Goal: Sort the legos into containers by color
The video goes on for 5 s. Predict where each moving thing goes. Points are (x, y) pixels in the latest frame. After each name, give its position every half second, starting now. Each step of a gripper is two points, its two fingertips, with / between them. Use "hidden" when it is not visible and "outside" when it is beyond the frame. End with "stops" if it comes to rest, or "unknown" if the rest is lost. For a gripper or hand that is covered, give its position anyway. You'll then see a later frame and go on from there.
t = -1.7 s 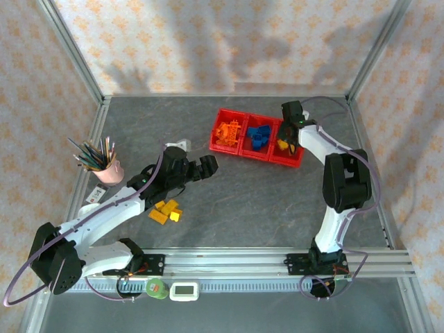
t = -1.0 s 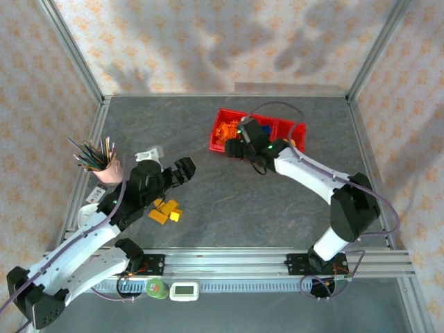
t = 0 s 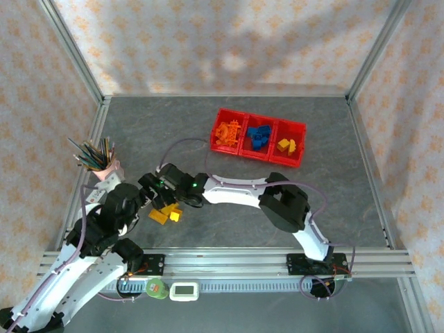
robot's left gripper: (133, 194)/(151, 178) (123, 200)/(141, 181) (121, 199)/(138, 180) (125, 194)/(142, 175) (160, 174)/(179, 162) (187, 166)/(207, 159) (186, 163)/(205, 156) (162, 171)/(181, 160) (146, 190)/(165, 175) (136, 196)/(154, 178) (133, 198)/(150, 180)
robot's right gripper: (155, 202)/(173, 191) (149, 202)/(163, 193) (155, 204)/(163, 199) (169, 193)/(175, 190) (241, 150)/(248, 151) (286, 139)/(292, 142) (280, 136)/(293, 141) (225, 159)/(242, 158) (185, 213)/(200, 203) (173, 225)/(187, 213) (173, 221)/(183, 212)

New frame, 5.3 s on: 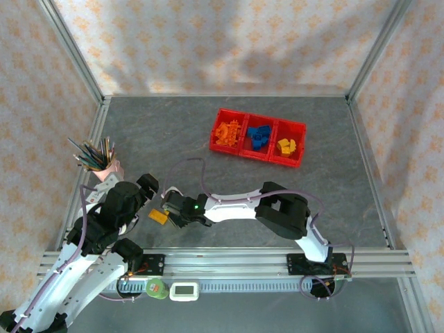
robot's left gripper: (132, 198)/(150, 180) (134, 196)/(152, 178) (162, 181)/(181, 168) (193, 175)/(213, 166) (196, 170)/(215, 163) (183, 165)/(203, 156) (158, 177)/(178, 166) (140, 190)/(160, 175) (128, 194)/(145, 176) stops
robot's right gripper: (175, 219)/(183, 212) (182, 212)/(189, 207) (236, 162)/(244, 162) (284, 139)/(292, 143) (282, 134)/(295, 139) (262, 134)/(279, 138) (212, 174)/(231, 168) (179, 210)/(196, 197) (167, 212)/(185, 199) (169, 212)/(186, 201) (178, 212)/(194, 202)

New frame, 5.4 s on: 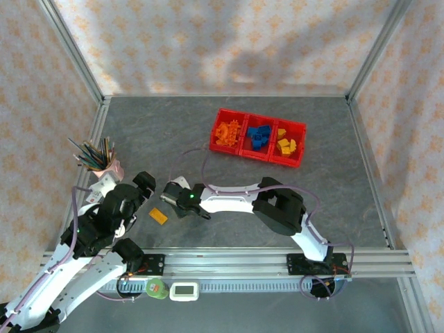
robot's left gripper: (128, 195)/(146, 177) (141, 187)/(160, 171) (174, 174)/(195, 163) (179, 167)/(199, 157) (168, 165)/(188, 154) (142, 181)/(161, 165) (123, 190)/(141, 171) (121, 190)/(137, 170) (119, 191)/(136, 171) (127, 181)/(145, 162) (170, 156)/(191, 145)
robot's right gripper: (182, 209)/(193, 202) (210, 181)/(224, 178) (277, 141)/(291, 144) (282, 133)/(299, 138) (248, 133)/(269, 134) (189, 179)/(210, 172) (157, 217)/(174, 203) (154, 223)/(166, 211) (158, 220)/(163, 215) (180, 194)/(186, 190) (267, 140)/(275, 142)

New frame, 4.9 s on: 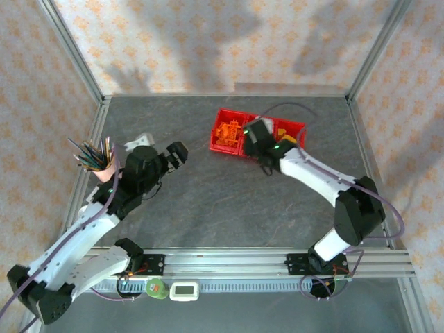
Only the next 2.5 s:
robot's left gripper: (160, 159)/(180, 146) (181, 149)/(202, 141) (135, 149)/(160, 139) (122, 164)/(146, 156) (125, 156)/(149, 151) unknown
robot's right gripper: (248, 147)/(256, 148) (281, 137)/(294, 141) (312, 136)/(335, 149) (310, 153)/(332, 163) (299, 154)/(322, 160) unknown

